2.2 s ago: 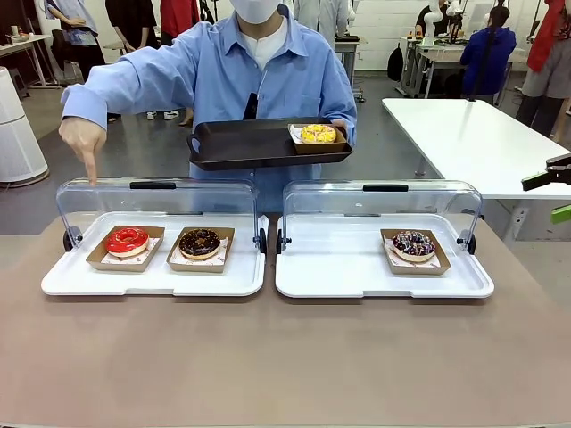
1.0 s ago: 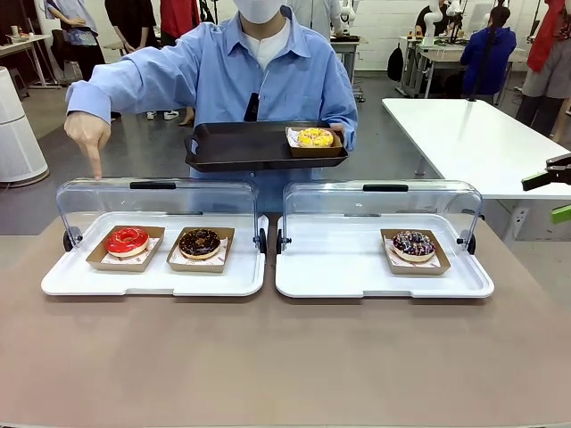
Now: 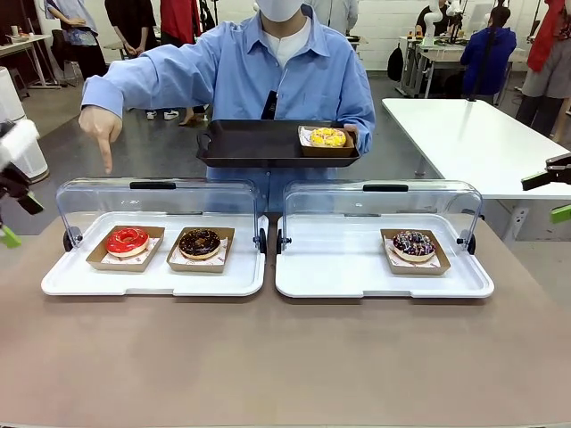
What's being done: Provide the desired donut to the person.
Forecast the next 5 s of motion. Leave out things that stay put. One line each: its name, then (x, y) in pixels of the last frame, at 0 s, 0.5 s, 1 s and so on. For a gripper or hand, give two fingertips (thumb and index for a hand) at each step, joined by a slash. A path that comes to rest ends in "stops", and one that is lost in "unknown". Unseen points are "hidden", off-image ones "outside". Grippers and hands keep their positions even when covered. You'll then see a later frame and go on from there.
red glazed donut in a paper box: (126, 247) (126, 247) (126, 247) (126, 247) (126, 247) (126, 247) (126, 247) (126, 247) (122, 250) (118, 251) (99, 251)
hand on the left: (113, 140)/(109, 173) (111, 141)/(106, 174) (112, 144)/(107, 177) (112, 146)/(107, 178) (111, 147)/(106, 178) (109, 146)/(103, 178) (110, 145)/(105, 177) (109, 146)/(104, 177) (108, 146)/(103, 177) (110, 146)/(105, 174) (125, 144)/(117, 160)
robot's left gripper: (20, 248)/(42, 218) (52, 286)/(69, 257) (51, 289)/(69, 261) (52, 289)/(70, 261) (65, 285)/(83, 257) (79, 283)/(98, 255) (88, 284)/(106, 259) (93, 282)/(106, 264) (99, 276)/(101, 272) (98, 274)/(98, 274) (68, 265)/(68, 265)

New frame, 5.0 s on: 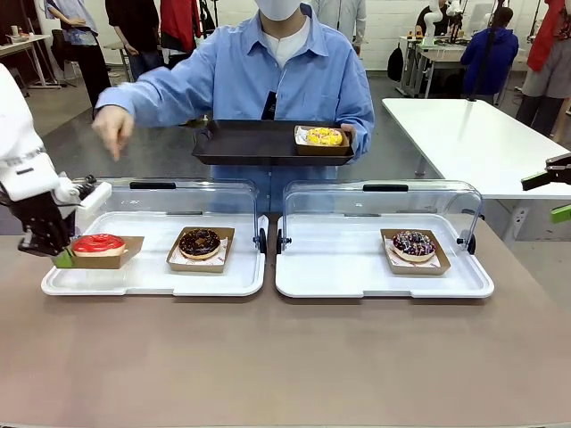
red glazed donut in a paper box: (99, 251) (80, 225) (80, 198) (81, 196) (82, 197) (82, 197) (82, 197) (78, 170) (115, 113) (188, 102) (207, 130)
black serving tray: (273, 143) (273, 146) (271, 147) (270, 151) (269, 160) (268, 169) (266, 169) stops
yellow glazed donut in a paper box: (322, 140) (323, 143) (322, 146) (326, 148) (327, 157) (328, 166) (326, 165) stops
hand on the left: (125, 144)/(117, 160) (189, 129)/(189, 148) (206, 134)/(200, 151) (200, 137)/(194, 156) (195, 145)/(189, 165) (191, 153)/(184, 174) (190, 152)/(182, 173) (189, 151)/(182, 171) stops
hand on the right: (342, 126)/(347, 140) (342, 129)/(347, 143) (342, 131)/(349, 146) (347, 132)/(356, 148) (349, 139)/(358, 156) (352, 147)/(360, 165) (349, 146)/(359, 164) stops
robot's left gripper: (68, 265)/(68, 265) (41, 241)/(42, 241) (44, 210)/(44, 210) (46, 211)/(46, 211) (46, 211)/(46, 211) (46, 211)/(46, 211) (46, 211)/(46, 211) (44, 200)/(44, 200) (68, 114)/(68, 114) (179, 111)/(180, 111) (187, 143)/(187, 143)

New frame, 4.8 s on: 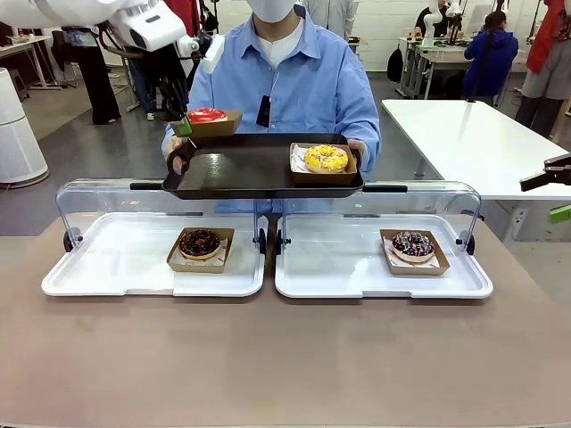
red glazed donut in a paper box: (206, 122) (208, 142) (209, 155) (208, 156) (206, 157) (205, 156) (203, 153) (209, 145) (237, 135) (291, 136) (352, 132)
black serving tray: (263, 166) (263, 166) (263, 167) (263, 166) (261, 165) (259, 164) (257, 162) (264, 153) (287, 140) (331, 137) (372, 128)
yellow glazed donut in a paper box: (324, 163) (323, 164) (323, 163) (322, 163) (321, 162) (319, 161) (318, 158) (321, 148) (337, 134) (372, 128) (398, 114)
hand on the left: (186, 148)/(180, 169) (185, 149)/(180, 170) (185, 150)/(179, 170) (185, 148)/(179, 169) (183, 146)/(178, 167) (180, 144)/(175, 164) (175, 143)/(169, 160) (182, 134)/(175, 151) (212, 125)/(207, 141) (263, 132)/(271, 147) (331, 134)/(344, 144)
hand on the right: (347, 144)/(357, 161) (346, 144)/(356, 162) (346, 144)/(356, 162) (346, 143)/(355, 161) (345, 143)/(354, 160) (344, 142)/(352, 159) (344, 140)/(350, 156) (346, 131)/(353, 147) (353, 119)/(362, 132) (376, 113)/(384, 122) (384, 102)/(396, 105)
robot's left gripper: (189, 132)/(189, 132) (189, 160)/(189, 160) (190, 170)/(194, 161) (186, 172)/(193, 159) (181, 170)/(193, 150) (166, 170)/(180, 152) (60, 191)/(90, 168) (25, 203)/(55, 177) (29, 203)/(59, 177) (29, 203)/(60, 177) (33, 192)/(60, 163)

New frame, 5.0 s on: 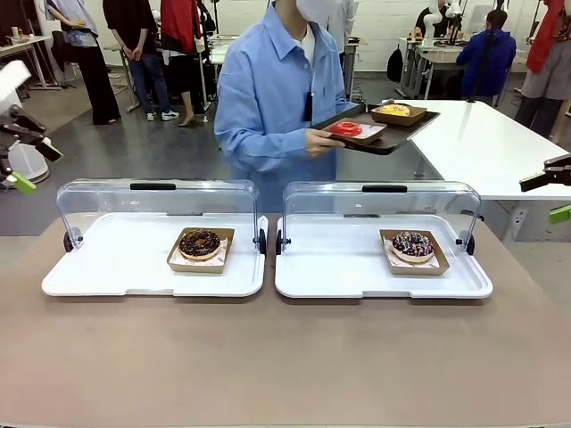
red glazed donut in a paper box: (352, 132) (390, 128) (419, 131) (459, 138) (482, 147) (492, 157) stops
black serving tray: (372, 128) (393, 122) (422, 122) (454, 129) (474, 137) (484, 147) (484, 152) stops
yellow glazed donut in a paper box: (398, 114) (407, 107) (414, 110) (441, 117) (459, 124) (470, 133) (467, 139) stops
hand on the left: (331, 134)/(344, 144) (377, 133)/(385, 140) (419, 136)/(423, 143) (463, 144)/(468, 150) (489, 153)/(494, 159) (502, 165)/(506, 173) (503, 169)/(508, 177) stops
hand on the right: (384, 102)/(396, 105) (396, 94)/(401, 99) (400, 98)/(403, 104) (417, 107)/(422, 113) (432, 114)/(438, 119) (447, 123)/(451, 127) (447, 128)/(451, 133) stops
robot's left gripper: (33, 192)/(60, 163) outside/(19, 163) outside outside/(0, 202) stops

